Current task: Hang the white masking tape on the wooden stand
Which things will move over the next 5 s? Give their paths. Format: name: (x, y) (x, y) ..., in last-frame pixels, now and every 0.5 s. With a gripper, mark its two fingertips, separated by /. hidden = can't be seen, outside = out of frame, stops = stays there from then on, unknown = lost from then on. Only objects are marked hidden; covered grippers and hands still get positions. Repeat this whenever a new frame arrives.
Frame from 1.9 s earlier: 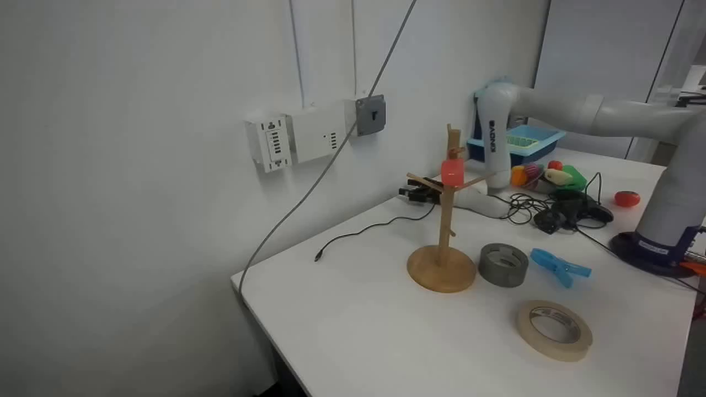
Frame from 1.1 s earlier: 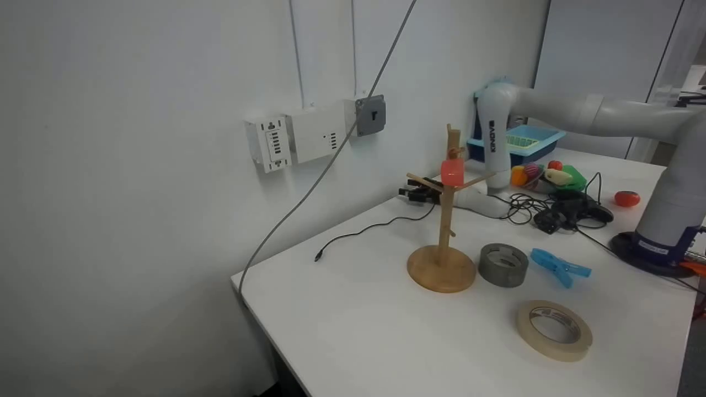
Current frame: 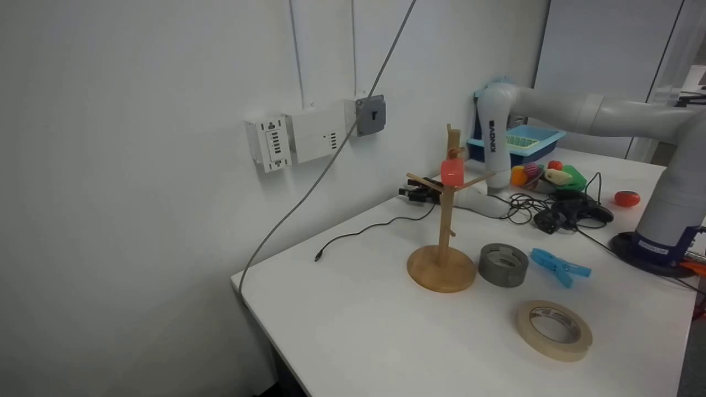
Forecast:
gripper: outside outside/(699, 251) (683, 220)/(648, 247) (674, 234)/(637, 261) (615, 252)/(580, 278) (595, 256)/(560, 281) (606, 281)/(571, 304) (598, 309)/(564, 333) (575, 327)/(544, 352) (551, 320)/(521, 344) (543, 322)/(516, 342)

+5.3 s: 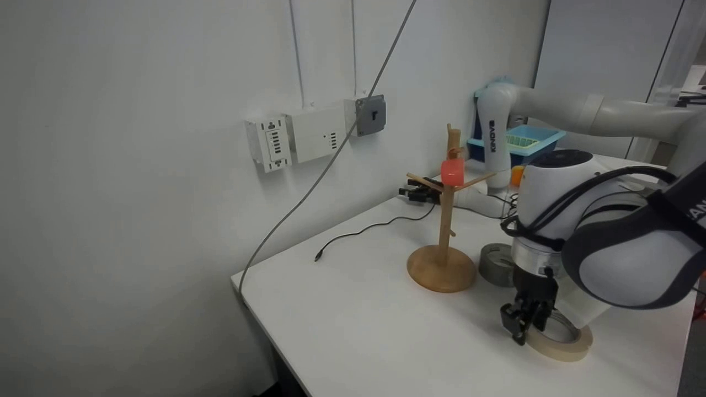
white masking tape roll: (554, 330) (571, 315) (589, 301) (603, 287) (561, 279) (519, 266) (485, 253) (466, 246) (458, 244) (451, 242) (448, 241)
gripper: (538, 327)/(520, 340) (533, 330)/(525, 336) (558, 325)/(550, 332) (582, 295)/(574, 304) (553, 290)/(547, 299) (507, 284)/(503, 295) (475, 275)/(473, 287) (458, 255)/(456, 266) (454, 260)/(452, 271) (441, 259)/(438, 271) (441, 249)/(433, 283)

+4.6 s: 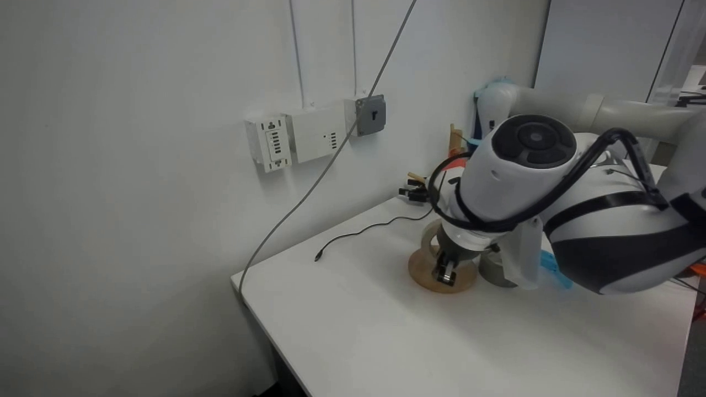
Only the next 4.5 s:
gripper: (440, 258)/(437, 274) (443, 247)/(433, 284) (471, 260)/(454, 299) (503, 243)/(482, 281) (537, 217)/(513, 254) (561, 193)/(536, 223) stops

